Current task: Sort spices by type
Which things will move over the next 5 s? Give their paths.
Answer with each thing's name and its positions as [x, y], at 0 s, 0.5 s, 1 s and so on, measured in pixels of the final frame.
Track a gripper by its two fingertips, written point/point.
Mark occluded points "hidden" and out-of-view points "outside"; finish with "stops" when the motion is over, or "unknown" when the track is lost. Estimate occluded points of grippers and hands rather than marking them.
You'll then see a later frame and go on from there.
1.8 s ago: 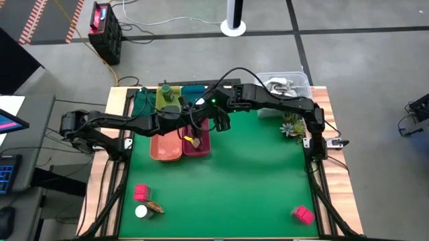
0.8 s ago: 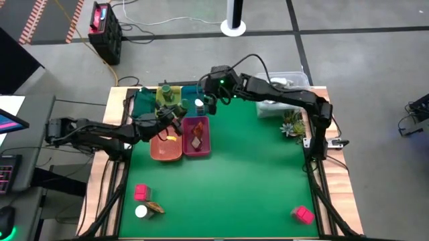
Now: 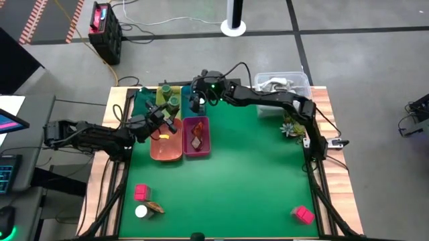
green spice bottle: [172, 106] [172, 108] [172, 108] [172, 107] [169, 102] [165, 99] [167, 101] [169, 102] stops
robot's left gripper: [173, 102]/[179, 108] [178, 102]/[183, 109] [178, 102]/[184, 109] [178, 102]/[183, 109] [167, 96]/[173, 100] [165, 97]/[172, 100] [171, 100]/[177, 103] [169, 98]/[178, 103] [169, 95]/[178, 102] [171, 100]/[179, 111] [178, 104]/[184, 116]
robot's right gripper: [181, 95]/[185, 84] [174, 106]/[177, 94] [175, 108]/[177, 96] [177, 106]/[180, 95] [195, 94]/[199, 82] [193, 100]/[196, 87] [193, 104]/[196, 91] [198, 103]/[201, 91] [217, 101]/[220, 89] [244, 128]/[248, 117] [258, 156]/[262, 144]

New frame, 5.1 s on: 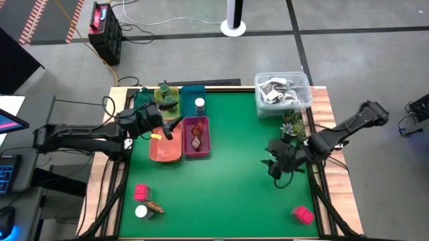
pink-lidded spice jar: [302, 215] [302, 215] hidden hidden hidden hidden hidden [241, 165] [227, 161] [218, 160] [219, 161]
robot's left gripper: [179, 103]/[185, 115] [178, 98]/[184, 110] [186, 101]/[191, 114] [187, 108]/[192, 121] [189, 116]/[192, 129] [189, 119]/[192, 133] [207, 141]/[206, 155] [215, 152]/[214, 166] [218, 153]/[218, 169] [219, 150]/[220, 166] [227, 151]/[229, 166]
robot's right gripper: [260, 161]/[264, 149] [277, 187]/[283, 176] [294, 214]/[303, 204] [302, 220]/[312, 211] [302, 222]/[312, 213] [297, 216]/[303, 208] [271, 187]/[274, 177] [248, 167]/[249, 157] [232, 167]/[232, 157] [222, 163]/[223, 153] [223, 165]/[224, 154]

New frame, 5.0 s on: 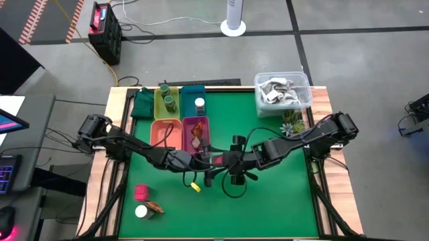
pink-lidded spice jar: [219, 161] [219, 163] [220, 158] [222, 153] [212, 148] [195, 143] [177, 138] [175, 135] [176, 139] stops
robot's left gripper: [227, 151]/[229, 166] [228, 156]/[229, 166] [227, 152]/[228, 161] [227, 149]/[228, 159] [212, 147]/[214, 157] [185, 137]/[188, 146] [174, 134]/[178, 141] [171, 129]/[174, 138] [172, 135]/[175, 144] stops
robot's right gripper: [223, 165]/[224, 154] [224, 168]/[224, 157] [229, 165]/[229, 151] [239, 161]/[239, 147] [248, 159]/[250, 145] [251, 158]/[254, 145] [244, 163]/[248, 149] [201, 156]/[203, 142] [190, 150]/[192, 136] [185, 149]/[187, 135] [183, 150]/[183, 136]

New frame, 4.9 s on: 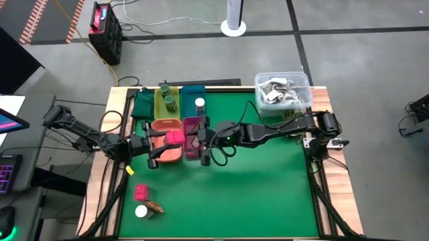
pink-lidded spice jar: [174, 139] [175, 138] [176, 138] [173, 133] [169, 132] [167, 130] [166, 130] [166, 133] stops
robot's left gripper: [172, 134]/[174, 144] [174, 135]/[176, 144] [174, 134]/[176, 142] [169, 129]/[172, 137] [164, 129]/[167, 136] [162, 126]/[167, 132] [161, 128]/[165, 134] [160, 131]/[164, 138] [161, 132]/[165, 139] [159, 130]/[166, 139] [158, 123]/[166, 134]
robot's right gripper: [183, 151]/[184, 136] [181, 151]/[181, 136] [183, 152]/[183, 137] [203, 155]/[203, 140] [211, 161]/[211, 147] [208, 162]/[209, 148] stops

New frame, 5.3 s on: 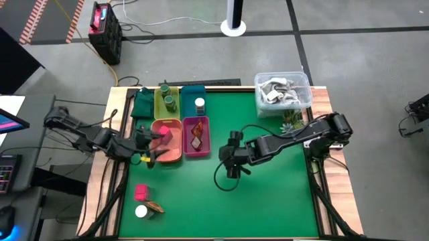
pink-lidded spice jar: [142, 193] [142, 193] [142, 193] [142, 193] [142, 193] [142, 193] [142, 193] [142, 193] [143, 192] [143, 192] [150, 179]
robot's left gripper: [166, 136]/[169, 150] [167, 150]/[169, 165] [138, 172]/[145, 182] [131, 183]/[144, 189] [132, 185]/[145, 190] [133, 187]/[146, 190] [132, 189]/[146, 192] [134, 189]/[147, 193] [136, 188]/[145, 191] [136, 186]/[145, 190] [141, 177]/[149, 183]
robot's right gripper: [222, 161]/[223, 148] [223, 156]/[224, 143] [223, 147]/[225, 134] [225, 141]/[228, 129] [219, 153]/[221, 140] [218, 164]/[219, 150] [217, 166]/[218, 152] [217, 166]/[218, 152] [217, 167]/[218, 153] [222, 166]/[223, 152] [226, 165]/[227, 151]

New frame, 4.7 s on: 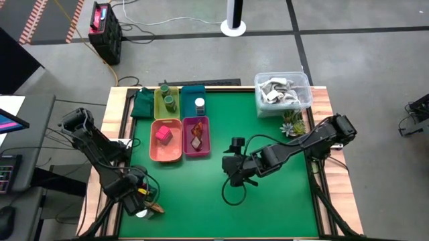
pink-lidded spice jar: [143, 191] [155, 170] [166, 149] [170, 139] [170, 139] [170, 139] [170, 141] hidden [170, 141] stops
robot's left gripper: [136, 185]/[145, 190] [150, 172]/[157, 179] [165, 148]/[172, 155] [165, 137]/[171, 145] [165, 136]/[170, 144] [164, 136]/[170, 144] [164, 134]/[171, 144] [173, 149]/[177, 161] [164, 175]/[165, 190] [165, 192]/[163, 209] [161, 209]/[159, 227]
robot's right gripper: [223, 166]/[224, 152] [227, 162]/[228, 148] [232, 165]/[233, 152] [239, 153]/[242, 141] [239, 150]/[242, 138] [239, 150]/[241, 137] [239, 150]/[241, 137] [239, 149]/[241, 137] [234, 142]/[238, 130] [227, 149]/[231, 137] [232, 160]/[235, 148]

